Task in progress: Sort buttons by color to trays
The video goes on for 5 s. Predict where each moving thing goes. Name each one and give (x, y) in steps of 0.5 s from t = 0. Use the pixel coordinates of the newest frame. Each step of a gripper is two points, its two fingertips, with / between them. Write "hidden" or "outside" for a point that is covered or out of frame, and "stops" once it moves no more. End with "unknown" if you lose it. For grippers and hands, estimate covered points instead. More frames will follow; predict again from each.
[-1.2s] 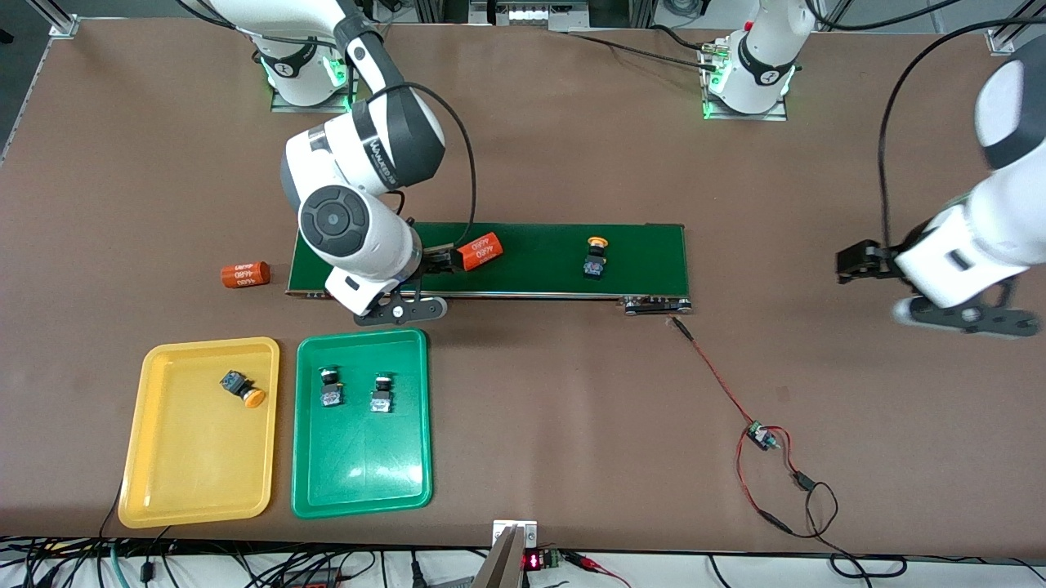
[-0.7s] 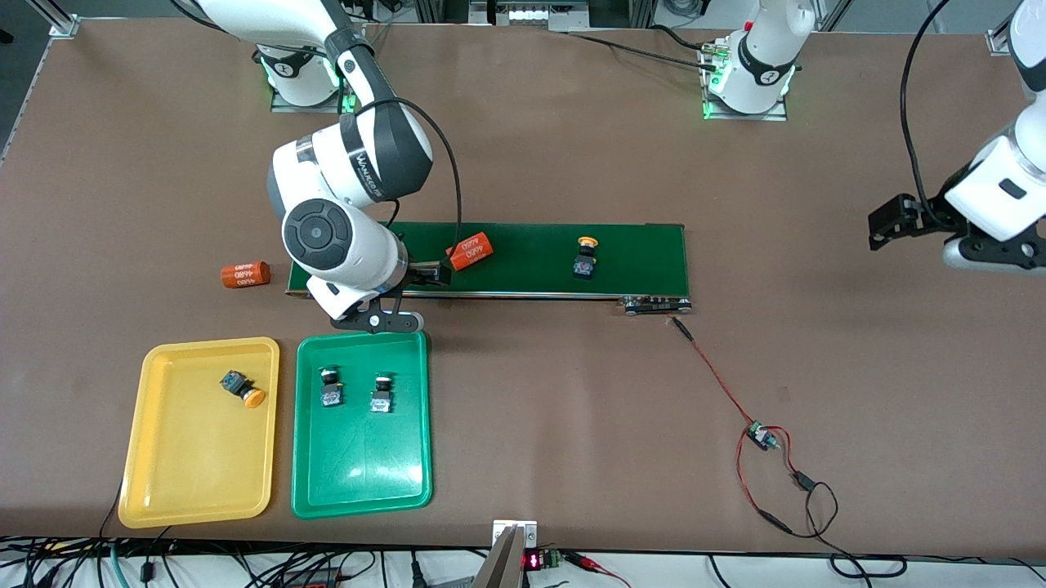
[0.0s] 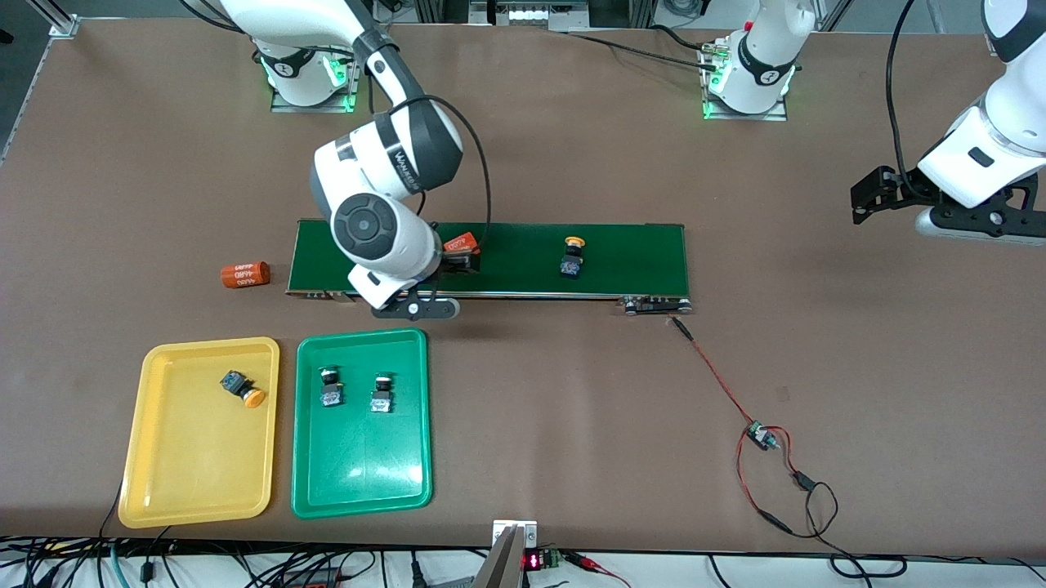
yellow-capped push button: (572, 256) (563, 256) (554, 256) (546, 256) (539, 257) (533, 260) (493, 290) (377, 333) (251, 356) (205, 370) (187, 381)
orange cylinder: (459, 248) hidden hidden hidden (418, 252) (408, 252) hidden (386, 250) (379, 250) (368, 250) (358, 250)
robot's right gripper: (413, 270)/(462, 270) (436, 260)/(484, 260) (470, 251)/(516, 258) (498, 245)/(541, 256) (505, 253)/(547, 265) (517, 259)/(535, 264) (505, 284)/(524, 289) (367, 342)/(388, 341) (231, 369)/(251, 358) (197, 380)/(209, 362) (178, 392)/(185, 373)

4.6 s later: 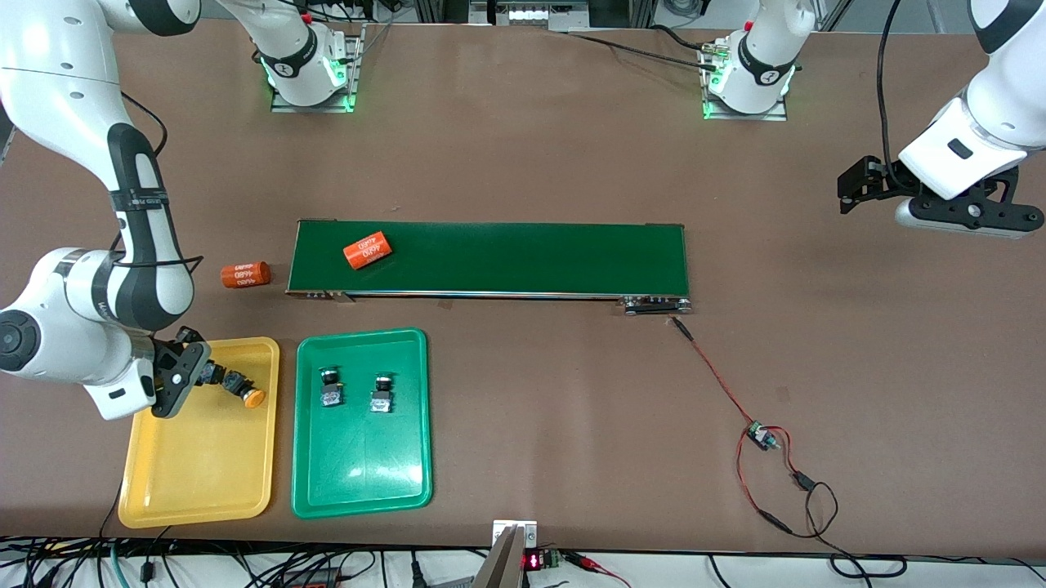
orange cylinder: (366, 250) (357, 250) (346, 250) (335, 250) (324, 249) (313, 248) (304, 248) (293, 248) (270, 248) (263, 245) (262, 243)
robot's right gripper: (195, 380)/(205, 362) (177, 394)/(183, 374) (186, 409)/(197, 372) (131, 378)/(168, 334) (165, 277)/(222, 254) (154, 211)/(217, 210) (49, 201)/(110, 209) (68, 194)/(131, 196) (61, 172)/(125, 174) (64, 168)/(130, 168) (67, 166)/(132, 169)

